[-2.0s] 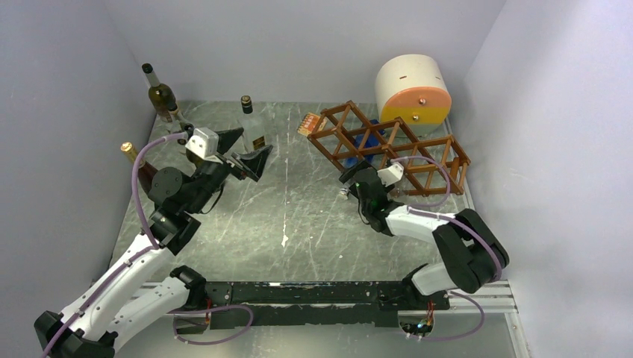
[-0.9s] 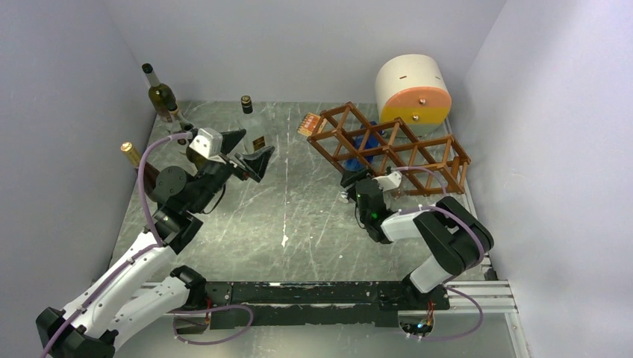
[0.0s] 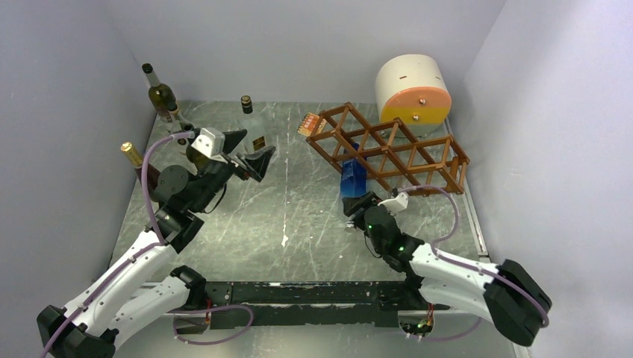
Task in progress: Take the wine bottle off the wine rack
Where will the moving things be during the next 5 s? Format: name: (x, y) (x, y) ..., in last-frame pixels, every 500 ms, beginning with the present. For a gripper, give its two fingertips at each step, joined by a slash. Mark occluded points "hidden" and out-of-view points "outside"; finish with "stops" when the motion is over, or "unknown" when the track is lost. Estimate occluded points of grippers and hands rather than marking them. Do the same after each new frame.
blue square glass bottle: (353, 182) (356, 195) (360, 204) (359, 213) (341, 217) (343, 221) (344, 224) (334, 225) (306, 215) (248, 195) (235, 197)
robot's left gripper: (247, 130)/(273, 146) (250, 131)/(276, 146) (262, 135)/(286, 153) (307, 169)/(317, 200) (353, 207)/(348, 242) (352, 216)/(345, 250) (357, 224)/(352, 247) (347, 220)/(345, 243) (305, 188)/(317, 206) (232, 174)/(253, 175) (216, 178)/(237, 177)
robot's right gripper: (345, 198)/(357, 207) (351, 207)/(362, 217) (360, 219)/(372, 229) (362, 227)/(378, 234) (347, 233)/(364, 234) (350, 236)/(367, 236) (347, 238)/(364, 238) (341, 225)/(364, 223) (390, 171)/(414, 172) (382, 179)/(409, 181) (377, 181)/(405, 184)

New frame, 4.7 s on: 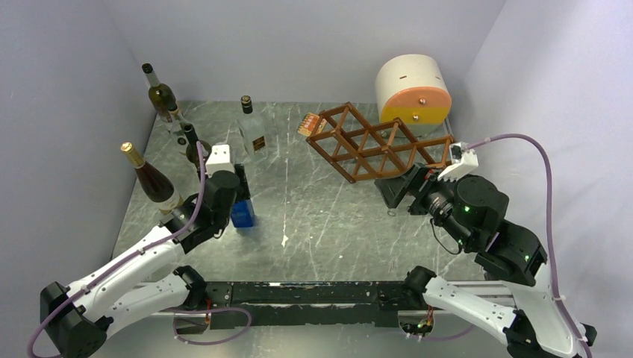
robot's left gripper: (221, 178)/(242, 176) (215, 178)/(236, 177) (221, 179)/(242, 179) (221, 180)/(242, 179) (216, 179)/(245, 178) (212, 177)/(244, 175) (199, 169)/(232, 168) (204, 113)/(239, 126) (292, 125)/(312, 148) (303, 138)/(320, 163) (301, 137)/(318, 164)
robot's right gripper: (377, 179)/(405, 182) (377, 182)/(405, 184) (377, 184)/(404, 187) (377, 184)/(404, 187) (376, 185)/(404, 187) (373, 185)/(401, 188) (373, 186)/(402, 189) (362, 195)/(394, 198) (393, 188)/(415, 205) (386, 193)/(404, 208) (382, 195)/(396, 207)

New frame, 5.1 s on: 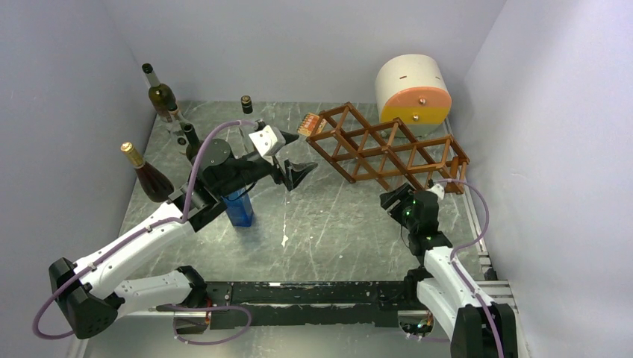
clear empty glass bottle: (401, 171) (401, 171) (400, 180) (400, 190) (400, 201) (400, 211) (383, 213) (363, 217) (355, 225) (329, 230) (292, 220)
robot's left gripper: (300, 137)/(317, 163) (299, 136)/(317, 162) (299, 136)/(316, 162) (299, 136)/(316, 162) (299, 136)/(316, 162) (305, 141)/(321, 169) (345, 179)/(345, 220) (376, 221)/(363, 255) (381, 227)/(372, 247) (348, 218)/(349, 241) (295, 205)/(310, 220)
robot's right gripper: (383, 195)/(395, 206) (389, 200)/(394, 204) (389, 205)/(395, 210) (391, 215)/(396, 220) (392, 224)/(397, 229) (394, 238)/(400, 244) (388, 242)/(396, 246) (380, 251)/(387, 250) (380, 254)/(387, 253) (377, 223)/(403, 215) (390, 189)/(422, 189)

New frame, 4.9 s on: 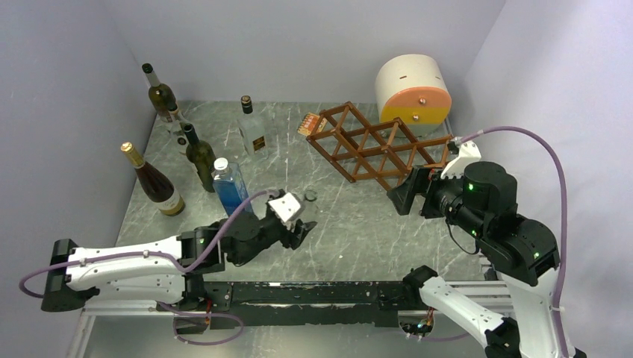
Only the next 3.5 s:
clear empty glass bottle: (294, 220) (281, 224) (274, 226) (272, 229) (271, 238) (271, 243) stops
robot's left gripper: (303, 204)/(316, 220) (273, 212)/(289, 222) (268, 215)/(284, 224) (266, 217)/(282, 226) (262, 216)/(286, 230) (256, 216)/(282, 231) (262, 207)/(284, 232) (273, 133)/(304, 164)
robot's right gripper: (389, 191)/(421, 190) (388, 187)/(420, 188) (385, 188)/(417, 189) (381, 190)/(412, 191) (379, 190)/(410, 191) (377, 190)/(408, 191) (378, 189)/(409, 189) (385, 164)/(418, 163)

